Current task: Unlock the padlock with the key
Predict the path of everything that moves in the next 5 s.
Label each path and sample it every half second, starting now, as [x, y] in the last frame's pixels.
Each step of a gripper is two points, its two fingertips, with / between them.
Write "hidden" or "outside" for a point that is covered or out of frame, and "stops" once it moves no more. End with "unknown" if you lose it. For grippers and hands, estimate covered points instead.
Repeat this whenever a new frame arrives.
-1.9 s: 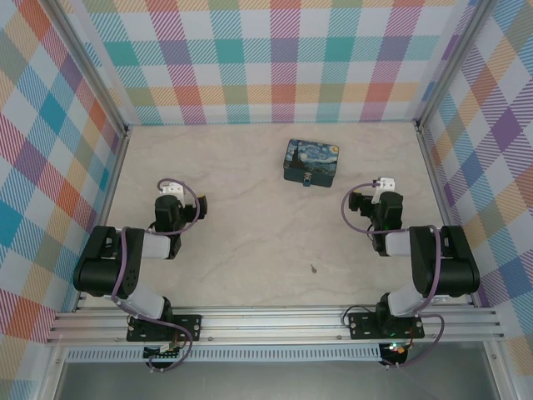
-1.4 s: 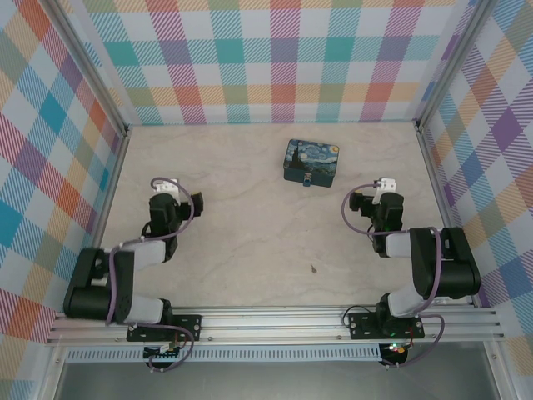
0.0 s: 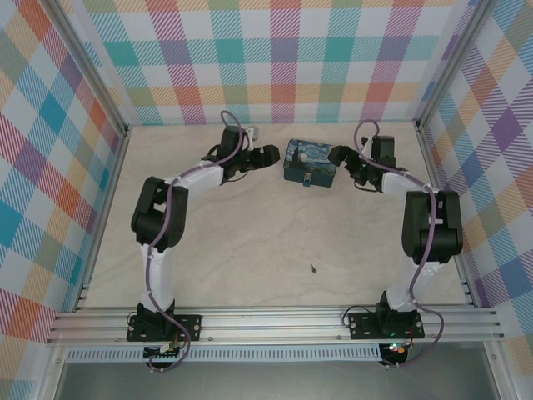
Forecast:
Starry Night tin box: [311, 162] [311, 164] [303, 172] [287, 189] [279, 202] [272, 215] stops
small blue padlock: [306, 181] [306, 181] [297, 191] [280, 209] [273, 223] [266, 236] stops
robot's left gripper: [263, 159]/[278, 155] [289, 153]/[304, 149] [282, 165]/[297, 161] [258, 183]/[275, 180] [246, 208]/[264, 204] [234, 186]/[257, 183] [224, 195]/[247, 192] [222, 196]/[245, 193] [222, 197]/[245, 193] [222, 196]/[244, 192] [239, 201]/[251, 191]
robot's right gripper: [330, 156]/[347, 169] [323, 155]/[338, 169] [315, 165]/[328, 176] [286, 200]/[303, 208] [278, 216]/[297, 222] [298, 227]/[319, 231] [306, 263]/[323, 266] [307, 269]/[317, 269] [312, 269]/[314, 269] [311, 257]/[312, 257] [295, 217]/[296, 216]

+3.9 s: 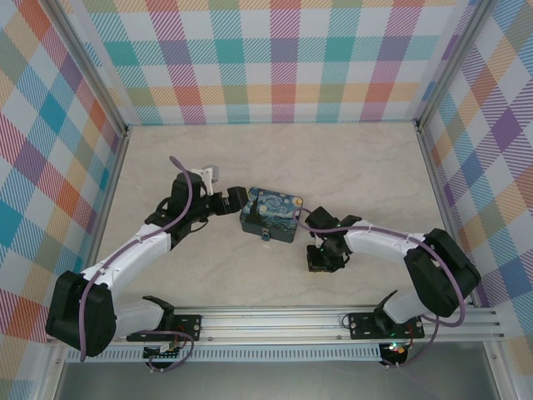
robot's left gripper: [222, 197]/[245, 193] [221, 195]/[244, 192] [236, 200]/[249, 191] [250, 211]/[255, 195] [260, 215]/[260, 203] [266, 216]/[265, 205] [263, 217]/[262, 205] [263, 217]/[262, 204] [263, 213]/[261, 205] [263, 209]/[263, 209] [256, 189]/[256, 189]
robot's right gripper: [313, 270]/[315, 270] [312, 261]/[313, 261] [298, 222]/[298, 222] [282, 207]/[283, 206] [272, 202]/[273, 202] [265, 201]/[266, 201] [266, 206]/[266, 205] [261, 208]/[262, 208] [260, 211]/[261, 211] [263, 214]/[264, 214] [276, 211]/[283, 205]

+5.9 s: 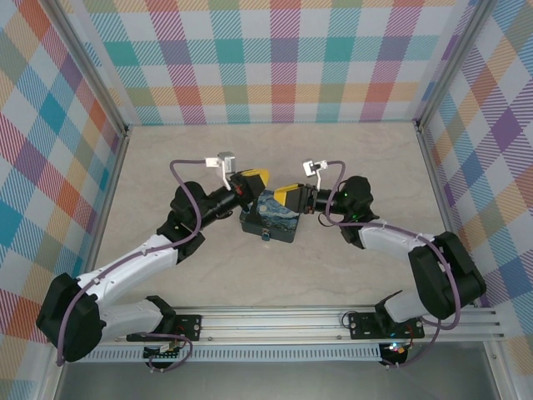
small metal key: [270, 177] [273, 179] [275, 179] [275, 185] [277, 193] hidden hidden hidden hidden [271, 192] [275, 198]
robot's left gripper: [267, 172]/[267, 172] [270, 174]/[271, 174] [272, 173]/[272, 173] [265, 171]/[271, 173] [237, 165]/[251, 160] [251, 195]/[258, 186] [258, 198]/[264, 188] [264, 197]/[267, 191] [267, 195]/[267, 194] [264, 189]/[264, 189] [274, 198]/[274, 198]
robot's right gripper: [276, 195]/[276, 192] [271, 187]/[270, 184] [267, 187]/[267, 185] [269, 185]/[269, 185] [279, 202]/[279, 202] [280, 203]/[281, 202] [275, 200]/[275, 200] [272, 199]/[272, 199] [272, 199]/[272, 199] [281, 210]/[292, 192] [281, 212]/[282, 200]

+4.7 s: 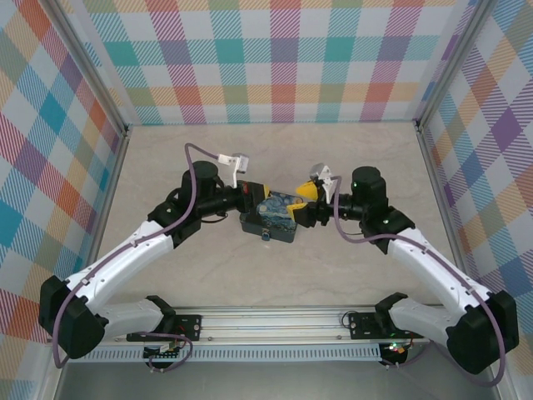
Starry Night tin box: [272, 215] [272, 215] [272, 215] [272, 215] [272, 215] [272, 215] [272, 215] [274, 212] [277, 209] [279, 207] [280, 205]
small metal key: [271, 192] [277, 202] [278, 201] [278, 201] [278, 201] [279, 203] [281, 209] [281, 208] [284, 207] stops
robot's left gripper: [268, 189]/[268, 189] [275, 200]/[275, 200] [277, 200]/[277, 200] [277, 200]/[277, 200] [278, 199]/[278, 199] [257, 186]/[272, 197] [243, 231]/[260, 232] [254, 231]/[270, 231] [264, 224]/[277, 227] [266, 225]/[279, 228] [269, 223]/[278, 226]
robot's right gripper: [287, 208]/[296, 193] [279, 211]/[279, 200] [278, 207]/[278, 203] [278, 208]/[278, 203] [277, 206]/[277, 204] [281, 202]/[281, 202] [284, 208]/[284, 208] [285, 207]/[285, 207] stops

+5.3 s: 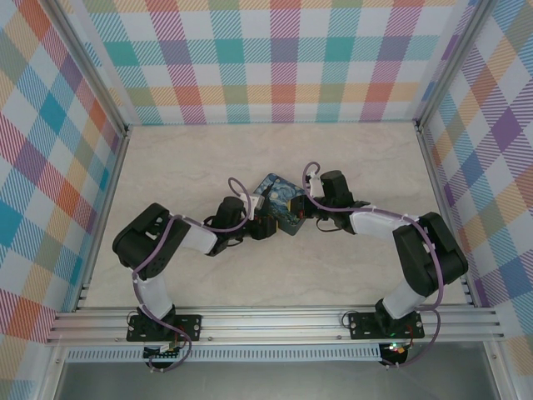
small metal key: [286, 206] [287, 206] [290, 205] [297, 210] [297, 239] hidden hidden hidden hidden hidden [294, 226]
robot's left gripper: [269, 222]/[278, 224] [273, 221]/[280, 222] [274, 220]/[278, 220] [275, 220]/[278, 219] [279, 225]/[282, 223] [283, 226]/[286, 224] [284, 227]/[287, 225] [284, 227]/[286, 224] [284, 226]/[286, 224] [285, 225]/[288, 222] [286, 222]/[288, 220]
robot's right gripper: [289, 206]/[289, 206] [290, 206]/[290, 206] [291, 206]/[291, 206] [303, 212]/[303, 212] [300, 241]/[300, 241] [297, 241]/[298, 241] [297, 237]/[298, 236] [297, 234]/[297, 234] [295, 234]/[296, 234] [296, 231]/[297, 231] [296, 229]/[296, 229]

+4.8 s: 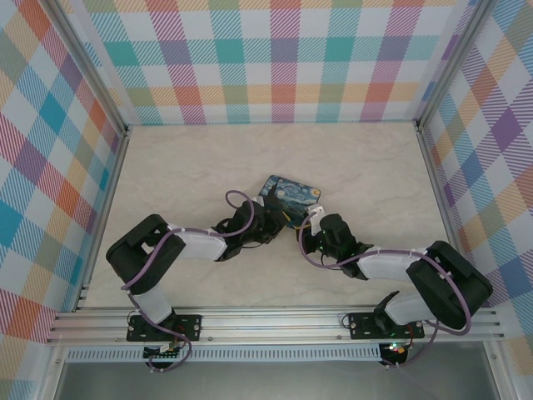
robot's left gripper: [286, 223]/[288, 220] [286, 222]/[287, 219] [285, 221]/[287, 218] [287, 216]/[288, 214] [287, 215]/[289, 213] [288, 216]/[289, 214] [288, 216]/[289, 214] [289, 217]/[290, 214] [288, 217]/[290, 215] [277, 236]/[288, 223] [265, 232]/[273, 222]
robot's right gripper: [296, 230]/[297, 229] [296, 228]/[296, 228] [295, 226]/[296, 226] [297, 222]/[297, 221] [298, 220]/[298, 220] [300, 219]/[300, 219] [298, 220]/[299, 220] [298, 218]/[298, 218] [296, 219]/[296, 219] [296, 227]/[296, 227] [293, 233]/[293, 233]

